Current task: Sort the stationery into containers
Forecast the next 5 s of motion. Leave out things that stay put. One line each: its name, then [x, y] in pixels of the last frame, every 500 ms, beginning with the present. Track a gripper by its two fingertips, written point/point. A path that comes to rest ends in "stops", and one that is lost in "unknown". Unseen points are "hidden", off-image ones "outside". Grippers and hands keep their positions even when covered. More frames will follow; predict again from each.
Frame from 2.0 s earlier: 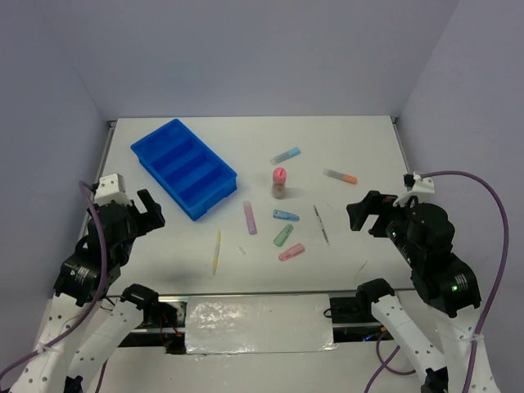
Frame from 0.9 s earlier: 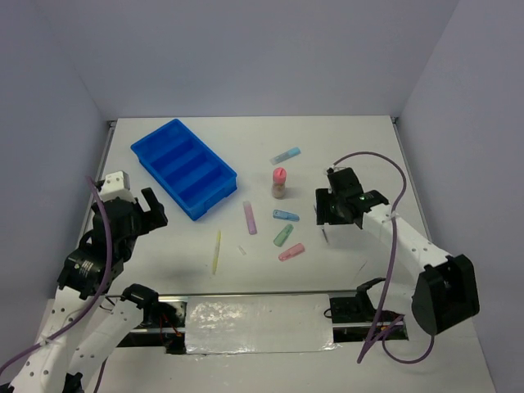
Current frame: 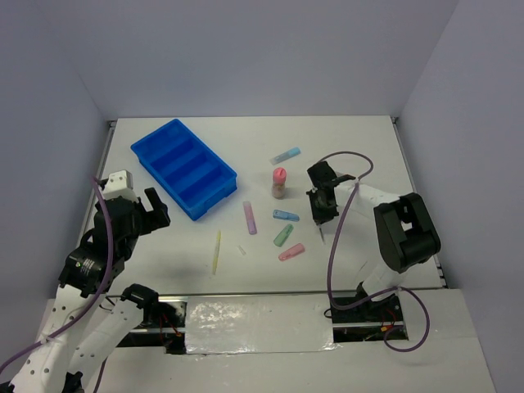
thin dark blue pen: [318, 224] [321, 193] [326, 217] [327, 225] [327, 228] [327, 228] [325, 229] [307, 238] [263, 268] [248, 254] [243, 248]
clear pen cap: [242, 250] [242, 250] [242, 250] [242, 250] hidden hidden hidden hidden [234, 210] [238, 211] [240, 212]
robot's left gripper: [135, 212]/[165, 205] [153, 208]/[182, 204] [214, 238]/[240, 232] [230, 241]/[249, 233] [234, 250]/[247, 245] [236, 251]/[245, 248] [243, 251]/[246, 249] [240, 246]/[243, 246] [234, 209]/[235, 210] [238, 210]/[239, 211] [241, 213]/[242, 214]
robot's right gripper: [318, 222]/[319, 222] [319, 194]/[320, 194] [325, 215]/[326, 215] [326, 224]/[327, 224] [325, 228]/[326, 227] [325, 228]/[326, 227] [324, 228]/[326, 228] [309, 237]/[310, 236] [261, 270]/[262, 269] [242, 253]/[243, 252] [242, 248]/[243, 247]

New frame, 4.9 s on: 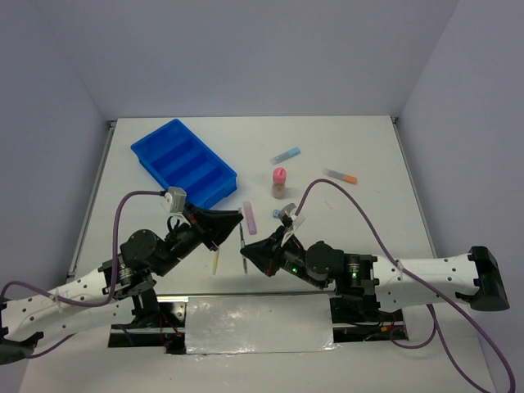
thin dark blue pen: [243, 248] [244, 247] [244, 244] [245, 236] [247, 238] [251, 241] [253, 242] [254, 243] [256, 244] [254, 245] [251, 244]
clear pen cap: [240, 212] [240, 214] [241, 215] [241, 214] [243, 218] [249, 223] [252, 225] [253, 226] [254, 225] [250, 225] [246, 223]
robot's left gripper: [240, 213]/[242, 214] [240, 213]/[241, 214] [242, 216]/[243, 218] [243, 216]/[247, 219] [246, 219]/[247, 221] [254, 228]/[255, 230] [256, 228]/[257, 230] [256, 228]/[257, 231] [249, 212]/[261, 239] [244, 204]/[257, 223] [244, 209]/[253, 221]
robot's right gripper: [242, 248]/[243, 247] [242, 246]/[244, 245] [243, 242]/[244, 241] [244, 237]/[245, 236] [243, 236]/[244, 235] [242, 243]/[250, 231] [241, 245]/[249, 232] [243, 243]/[244, 241] [246, 244]/[247, 242] [244, 248]/[245, 246] [241, 246]/[242, 244]

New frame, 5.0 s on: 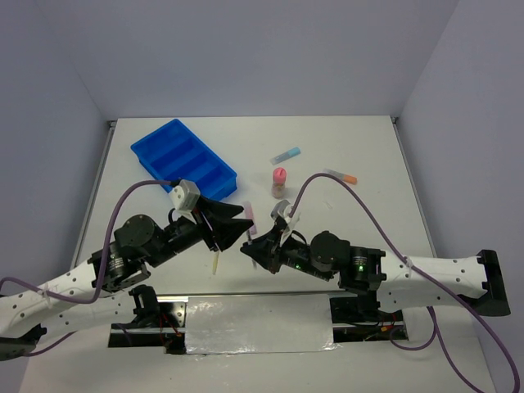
thin dark blue pen: [251, 244] [251, 240] [249, 228] [252, 225] [255, 227] [252, 221] hidden hidden hidden hidden hidden
clear pen cap: [246, 223] [247, 220] [244, 209] [244, 207] [245, 210] [242, 205] hidden hidden hidden hidden hidden
robot's left gripper: [243, 208]/[253, 221] [254, 217]/[254, 217] [250, 201]/[250, 201] [249, 201]/[249, 201] [250, 207]/[250, 207] [247, 200]/[247, 200] [247, 201]/[251, 204] [246, 198]/[247, 198] [214, 158]/[215, 158] [216, 156]/[217, 158] [213, 164]/[225, 172]
robot's right gripper: [241, 246]/[243, 244] [242, 243]/[243, 242] [239, 223]/[241, 221] [243, 222]/[244, 220] [247, 227]/[248, 225] [244, 223]/[245, 221] [232, 216]/[233, 214] [242, 223]/[262, 201] [290, 222]/[312, 207] [294, 235]/[310, 216] [295, 238]/[312, 219]

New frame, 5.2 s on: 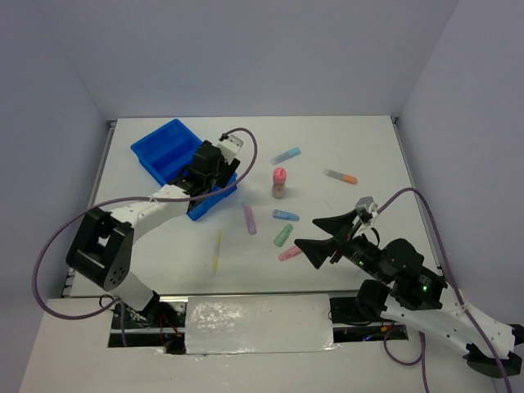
thin yellow pen: [216, 252] [216, 252] [216, 252] [217, 252] [216, 248] [213, 242] [212, 239] [215, 247] [216, 247] [218, 247] [244, 246]
clear pen cap: [329, 205] hidden [329, 205] [329, 205] [329, 205] [329, 205] [329, 205] [329, 205] [329, 205] [328, 204] [296, 180]
robot's left gripper: [205, 158]/[224, 170] [179, 153]/[210, 150] [201, 244]/[228, 245] [212, 246]/[224, 246] [220, 246]/[223, 246] [220, 237]/[222, 237] [216, 231]/[218, 232] [221, 239]/[223, 240] [221, 239]/[223, 241] [222, 239]/[224, 240] [249, 239]/[250, 241]
robot's right gripper: [295, 239]/[312, 220] [301, 202]/[328, 197] [314, 184]/[341, 184] [311, 186]/[336, 184] [310, 184]/[334, 183] [310, 193]/[327, 192] [315, 198]/[331, 196] [321, 205]/[329, 204] [324, 205]/[328, 204] [325, 206]/[325, 206] [293, 184]/[293, 184]

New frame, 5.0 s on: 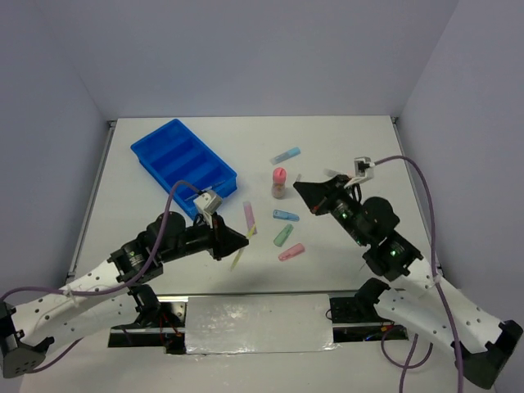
thin yellow pen: [243, 246] [255, 242] [253, 240] [252, 238] [250, 239] [250, 238] [249, 238] [248, 236] [249, 235] [251, 234] [253, 233]
clear pen cap: [297, 179] [266, 201] [268, 199] [263, 201] [260, 203] [258, 203] [256, 203] [254, 204] [252, 205] stops
robot's left gripper: [247, 239]/[248, 240] [259, 235]/[259, 237] [255, 233]/[256, 234] [253, 231]/[254, 232] stops
robot's right gripper: [295, 183]/[295, 183] [265, 205]/[265, 205] [267, 202]/[267, 202] [263, 204]/[263, 204] [259, 206]/[259, 206] [257, 207]/[257, 207] [255, 206]/[255, 206] [254, 208]/[254, 208] stops

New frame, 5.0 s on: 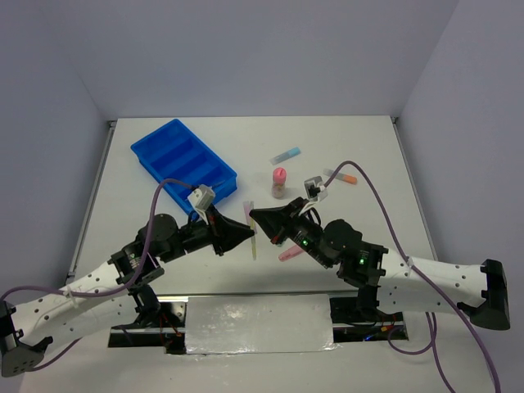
robot's left gripper: [252, 228]/[253, 229] [251, 229]/[252, 231] [249, 229]/[250, 230] [247, 231]/[248, 232] [244, 229]/[245, 230] [244, 223]/[244, 223] [240, 220]/[240, 220] [237, 226]/[251, 245] [253, 243]/[256, 251] [253, 246]/[253, 247] [253, 239]/[253, 239]
robot's right gripper: [252, 211]/[252, 211] [251, 213]/[251, 213] [246, 216]/[247, 215] [247, 219]/[247, 219] [245, 218]/[245, 217] [243, 228]/[244, 226] [247, 228]/[247, 227] [258, 215]/[259, 215] [254, 221]/[255, 221] [250, 221]/[252, 220] [245, 232]/[260, 214]

